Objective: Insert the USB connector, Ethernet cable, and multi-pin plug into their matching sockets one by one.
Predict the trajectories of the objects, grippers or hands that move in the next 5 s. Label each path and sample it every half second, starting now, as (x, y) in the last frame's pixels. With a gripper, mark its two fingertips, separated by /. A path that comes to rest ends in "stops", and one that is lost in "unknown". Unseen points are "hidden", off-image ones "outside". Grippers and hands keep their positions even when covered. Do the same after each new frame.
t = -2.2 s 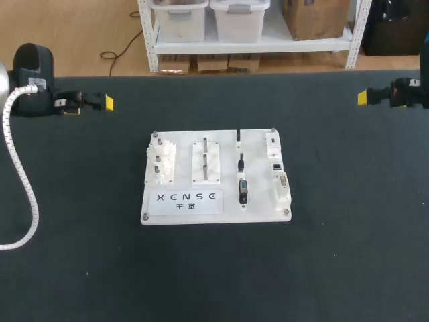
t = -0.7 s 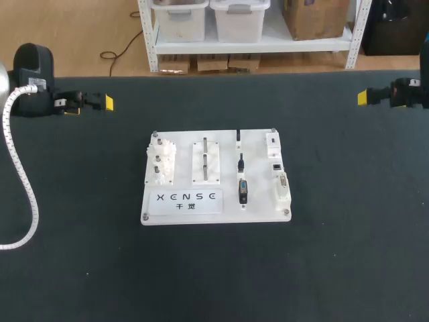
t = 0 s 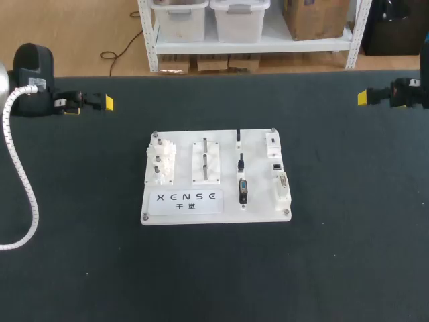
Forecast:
robot's right gripper: (360, 101)/(390, 103) (351, 92)/(381, 93) (270, 71)/(306, 70) (232, 97)/(268, 94) (224, 119)/(261, 117) (226, 138)/(262, 134) (226, 139)/(263, 135) (227, 139)/(265, 137) (233, 137)/(261, 136) (235, 137)/(251, 137) (236, 136)/(246, 136)

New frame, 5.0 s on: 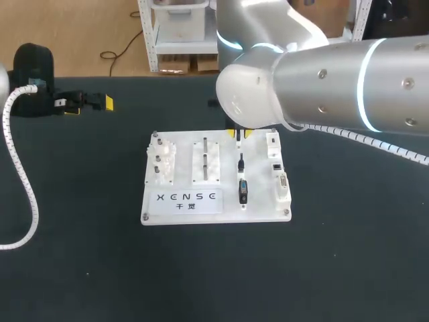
small black USB connector: (238, 135) (238, 135) (241, 129) (256, 125) (272, 131) (275, 133) (275, 134) (274, 134) (275, 135) (275, 137) hidden
robot's right gripper: (236, 136)/(246, 136) (238, 135)/(242, 135) (238, 128)/(242, 128) (259, 126)/(263, 126) (274, 131)/(277, 131) (276, 134)/(279, 135) (275, 133)/(279, 134) (274, 134)/(278, 134) (276, 137)/(279, 137) (275, 139)/(279, 139) (272, 140)/(278, 140)

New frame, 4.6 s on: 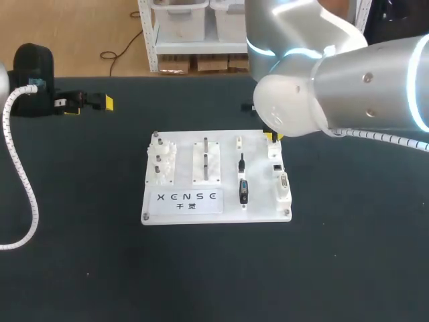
black Ethernet plug: (241, 163) (241, 163) (241, 163) (241, 163) (241, 163) (241, 163) (241, 163) (241, 161) (248, 157) (262, 155) (275, 156)
robot's right gripper: (275, 139)/(278, 139) (266, 136)/(277, 136) (230, 142)/(269, 140) (223, 160)/(263, 157) (230, 170)/(257, 168) (236, 166)/(250, 165) (237, 169)/(250, 168) (240, 168)/(246, 168) (243, 160)/(249, 159) (265, 160)/(271, 160) (274, 161)/(281, 161)

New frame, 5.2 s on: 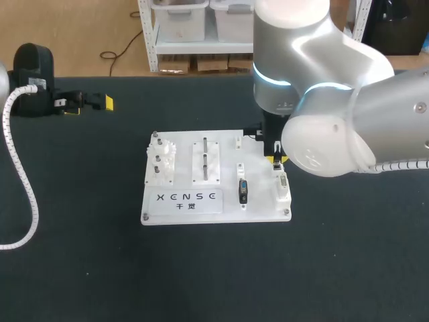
robot's right gripper: (276, 161)/(282, 161) (276, 163)/(283, 163) (277, 166)/(283, 166) (277, 167)/(284, 167) (269, 158)/(286, 158) (242, 153)/(284, 152) (225, 179)/(268, 176) (222, 186)/(264, 183) (222, 185)/(264, 182) (222, 191)/(265, 186) (235, 194)/(258, 193)

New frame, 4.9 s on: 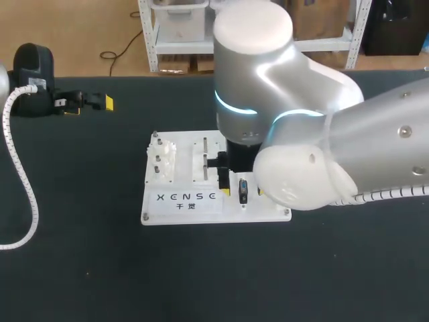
black multi-pin plug with blue label: (243, 191) (243, 191) (243, 192) (251, 181) (261, 173) (277, 171) (281, 173) (283, 174) stops
robot's right gripper: (231, 193)/(261, 192) (240, 193)/(252, 192) (242, 193)/(250, 193) (243, 183)/(250, 183) (261, 173)/(269, 172) (275, 172)/(284, 172) (280, 173)/(288, 173) (282, 174)/(290, 174) stops

